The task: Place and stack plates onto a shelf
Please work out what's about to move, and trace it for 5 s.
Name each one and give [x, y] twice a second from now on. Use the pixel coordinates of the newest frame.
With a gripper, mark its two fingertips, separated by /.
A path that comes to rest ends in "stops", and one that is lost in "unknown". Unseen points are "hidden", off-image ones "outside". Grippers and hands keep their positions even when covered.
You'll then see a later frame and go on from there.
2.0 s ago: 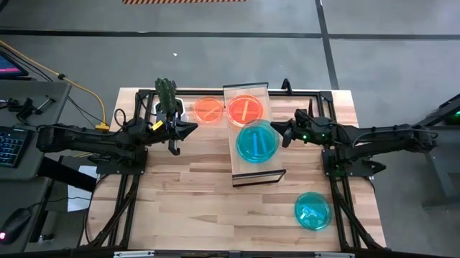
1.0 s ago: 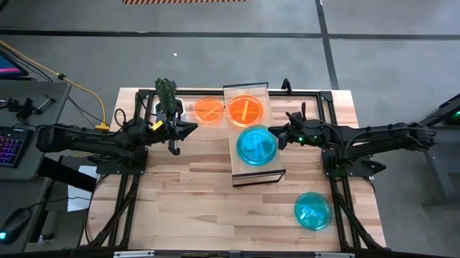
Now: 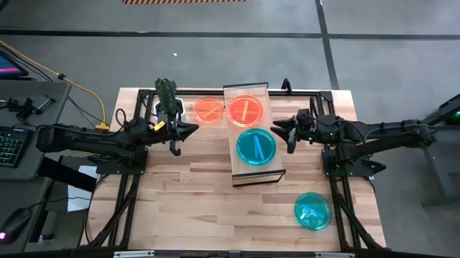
orange translucent plate: [208, 110] [208, 110] [208, 110] [208, 110] [208, 110] [208, 110] [208, 110] [208, 110] [208, 110] [208, 112] [208, 122]
robot's left gripper: [199, 127]/[199, 127] [203, 126]/[205, 130] [209, 122]/[210, 128] [206, 119]/[208, 124] [207, 119]/[208, 124] [213, 120]/[215, 123] [210, 118]/[210, 118] [219, 117]/[219, 117] [219, 113]/[219, 113] [216, 114]/[216, 114] [216, 119]/[216, 119]

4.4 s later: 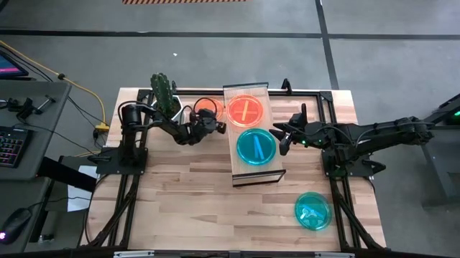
orange translucent plate: [208, 110] [208, 120] [207, 130] [205, 140] [200, 153] [195, 166] [193, 172] [193, 172] [193, 172] [193, 175] [194, 179]
robot's left gripper: [216, 114]/[216, 114] [215, 117]/[215, 117] [216, 132]/[216, 132] [204, 155]/[204, 155] [188, 179]/[188, 179] [189, 171]/[190, 171] [182, 161]/[185, 166] [181, 152]/[185, 157] [180, 157]/[185, 162] [182, 162]/[185, 166] [185, 166]/[185, 166]

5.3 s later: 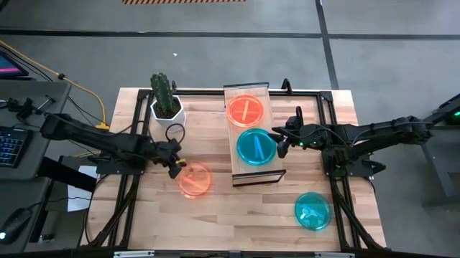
orange translucent plate: [195, 180] [209, 144] [235, 106] [247, 101] [244, 105] [244, 106] [244, 108] stops
robot's left gripper: [186, 165]/[186, 165] [190, 134]/[190, 134] [222, 94]/[222, 94] [234, 90]/[234, 90] [233, 95]/[233, 95] [232, 94]/[232, 94] [231, 93]/[233, 96] [225, 89]/[229, 94] [218, 99]/[218, 99] [224, 102]/[224, 102] [226, 102]/[226, 103]

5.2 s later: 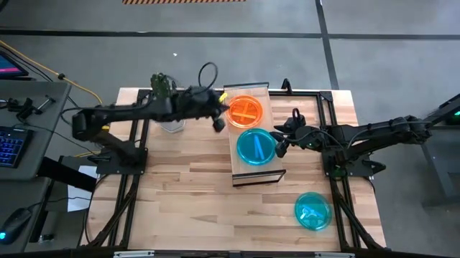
robot's left gripper: [229, 107]/[229, 107] [210, 128]/[210, 128] [208, 135]/[208, 135] stops
robot's right gripper: [270, 133]/[274, 128] [270, 134]/[274, 129] [273, 183]/[272, 177] [289, 232]/[294, 227] [299, 230]/[304, 226] [298, 224]/[303, 220] [299, 224]/[305, 220] [301, 222]/[308, 219] [298, 222]/[305, 219] [299, 223]/[305, 220] [303, 221]/[303, 221]

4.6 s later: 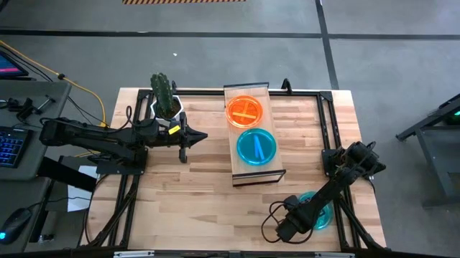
teal translucent plate: [315, 211] [304, 215] [293, 220] [286, 223] [286, 224] [287, 224] [287, 224] [285, 222] [282, 222] [278, 226] [277, 226]
robot's right gripper: [299, 223]/[305, 220] [303, 222]/[303, 221] [292, 234]/[292, 234] [276, 224]/[276, 224] [301, 226]/[301, 226] [296, 216]/[297, 215] [298, 209]/[302, 207] [295, 211]/[298, 208] [296, 211]/[296, 211] [296, 207]/[296, 207] [292, 211]/[293, 210]

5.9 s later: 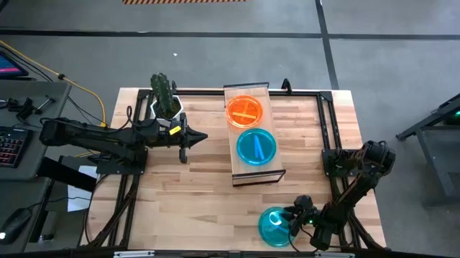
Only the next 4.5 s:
teal translucent plate: [277, 226] [275, 226] [275, 228] [270, 204] [262, 152] [257, 141] [255, 147] [254, 149] stops
robot's left gripper: [208, 136]/[208, 136] [208, 136]/[208, 136] [208, 136]/[208, 136] [208, 136]/[208, 136] [208, 136]/[208, 136] [208, 136]/[208, 136] [208, 136]/[208, 136] [208, 136]/[208, 136] [208, 136]/[208, 136] [195, 135]/[195, 135]
robot's right gripper: [280, 215]/[284, 210] [282, 211]/[282, 211] [283, 212]/[283, 212] [277, 194]/[277, 194] [278, 129]/[278, 129] [270, 127]/[270, 127] [268, 132]/[268, 132] [265, 134]/[267, 133] [269, 130]/[274, 124] [274, 135]/[279, 128]

